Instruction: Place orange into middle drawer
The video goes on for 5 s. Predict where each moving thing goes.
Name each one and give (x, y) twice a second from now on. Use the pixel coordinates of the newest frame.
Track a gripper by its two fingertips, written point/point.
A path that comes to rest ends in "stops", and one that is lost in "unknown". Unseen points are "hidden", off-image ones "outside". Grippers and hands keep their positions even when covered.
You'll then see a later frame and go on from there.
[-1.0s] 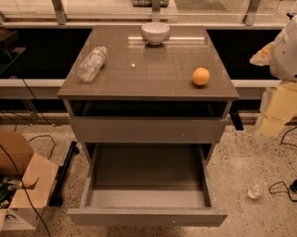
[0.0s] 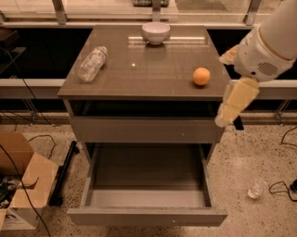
orange: (201, 76) (201, 76) hidden (201, 76) (201, 76) (201, 76) (201, 76) (202, 76) (204, 73) (200, 77) (185, 96)
robot gripper with yellow fingers: (220, 123)/(220, 59) (199, 109)/(201, 55) (188, 98)/(191, 49) (185, 91)/(189, 48) (185, 90)/(191, 50) (187, 89)/(195, 54) (192, 88)/(200, 60) (195, 85)/(198, 69) (198, 83)/(200, 69) (194, 89)/(194, 73) (180, 108)/(177, 90)

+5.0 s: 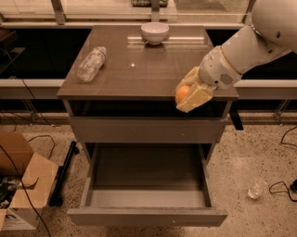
orange: (185, 96) (166, 126) (151, 148) (144, 155) (143, 157) (142, 166) (143, 174) (148, 179) (152, 183) (154, 186) (154, 188)
robot gripper with yellow fingers: (180, 108)/(177, 90) (161, 139)/(158, 119) (145, 160)/(143, 141) (139, 166)/(137, 148) (138, 168)/(137, 150) (136, 177)/(137, 160) (138, 183)/(140, 168) (142, 186)/(145, 174) (147, 190)/(149, 179) (149, 192)/(152, 181) (149, 194)/(155, 180)

